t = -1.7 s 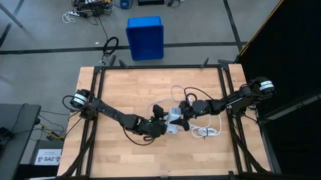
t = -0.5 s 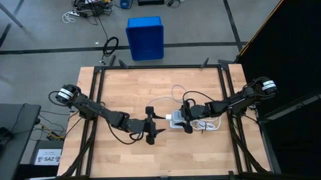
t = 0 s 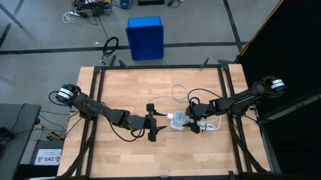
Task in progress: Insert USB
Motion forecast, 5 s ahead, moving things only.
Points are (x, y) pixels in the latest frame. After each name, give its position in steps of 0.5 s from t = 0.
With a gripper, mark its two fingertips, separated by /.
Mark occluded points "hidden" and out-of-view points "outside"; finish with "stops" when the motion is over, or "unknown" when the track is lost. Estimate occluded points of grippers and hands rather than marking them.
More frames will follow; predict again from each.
small white USB charger: (170, 116) (170, 116) (170, 116) (170, 116) (170, 116) (170, 116) (170, 116) (170, 116) (170, 117) (169, 117) (163, 113)
robot's left gripper: (166, 115)/(167, 125) (163, 111)/(163, 122) (142, 98)/(144, 104) (139, 98)/(141, 103) (139, 99)/(141, 104) (146, 100)/(148, 106) (162, 107)/(163, 118) (168, 111)/(168, 121) (171, 112)/(171, 120) (171, 116)/(170, 120) (163, 110)/(163, 114)
robot's right gripper: (183, 126)/(182, 117) (192, 114)/(191, 106) (198, 106)/(198, 99) (202, 104)/(202, 98) (208, 99)/(208, 92) (198, 107)/(198, 100) (183, 121)/(183, 110) (179, 126)/(178, 115) (176, 125)/(176, 117) stops

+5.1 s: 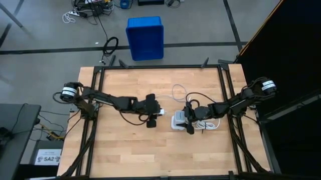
small white USB charger: (161, 112) (160, 109) (165, 107) (170, 106) (173, 105) (173, 106) (173, 106) (173, 106) (174, 107) (176, 103) (178, 101)
thin pale USB cable: (168, 98) (167, 98) (169, 98) (171, 97) (172, 97) (172, 97) (172, 97) (172, 97) (173, 98) (173, 95) (173, 94)
robot's left gripper: (162, 110)/(162, 114) (161, 106)/(161, 110) (170, 102)/(171, 106) (174, 103)/(174, 107) (173, 104)/(173, 108) (166, 102)/(167, 108) (167, 105)/(168, 111) (166, 103)/(167, 109) (169, 108)/(169, 109) (156, 104)/(156, 104) (163, 104)/(163, 105)
robot's right gripper: (176, 125)/(176, 116) (181, 125)/(180, 114) (177, 111)/(176, 102) (169, 111)/(170, 103) (170, 109)/(170, 106) (170, 109)/(170, 106) (170, 109)/(170, 106) (170, 109)/(170, 106) (171, 109)/(171, 107) (176, 105)/(176, 102) (175, 104)/(176, 101)

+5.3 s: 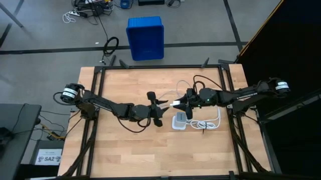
small white USB charger: (177, 103) (178, 102) (179, 102) (180, 102) (183, 104) (187, 107) stops
thin pale USB cable: (173, 94) (171, 94) (170, 94) (168, 94) stops
robot's left gripper: (167, 101)/(169, 106) (171, 102)/(172, 106) (171, 105)/(171, 105) (160, 107)/(160, 107) (156, 110)/(156, 110) (152, 110)/(152, 114) (157, 106)/(157, 113) (131, 88)/(131, 90) (122, 90)/(122, 90) (122, 95)/(122, 95) (126, 100)/(126, 100)
robot's right gripper: (173, 106)/(173, 103) (171, 107)/(171, 104) (171, 107)/(171, 105) (179, 102)/(180, 99) (185, 102)/(187, 99) (183, 107)/(186, 100) (183, 105)/(184, 96) (203, 87)/(204, 83) (216, 84)/(216, 84) (208, 88)/(208, 88) (201, 93)/(201, 93)

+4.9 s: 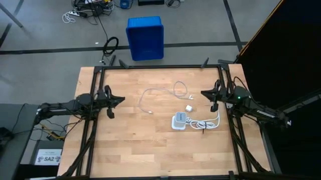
robot's right gripper: (201, 92)/(201, 92) (201, 91)/(201, 91) (201, 91)/(201, 91) (201, 93)/(201, 93) (200, 98)/(200, 97) (200, 98)/(200, 97) (200, 98)/(200, 97) (200, 98)/(200, 97) (198, 100)/(198, 99) (197, 103)/(197, 101) (197, 103)/(197, 100)

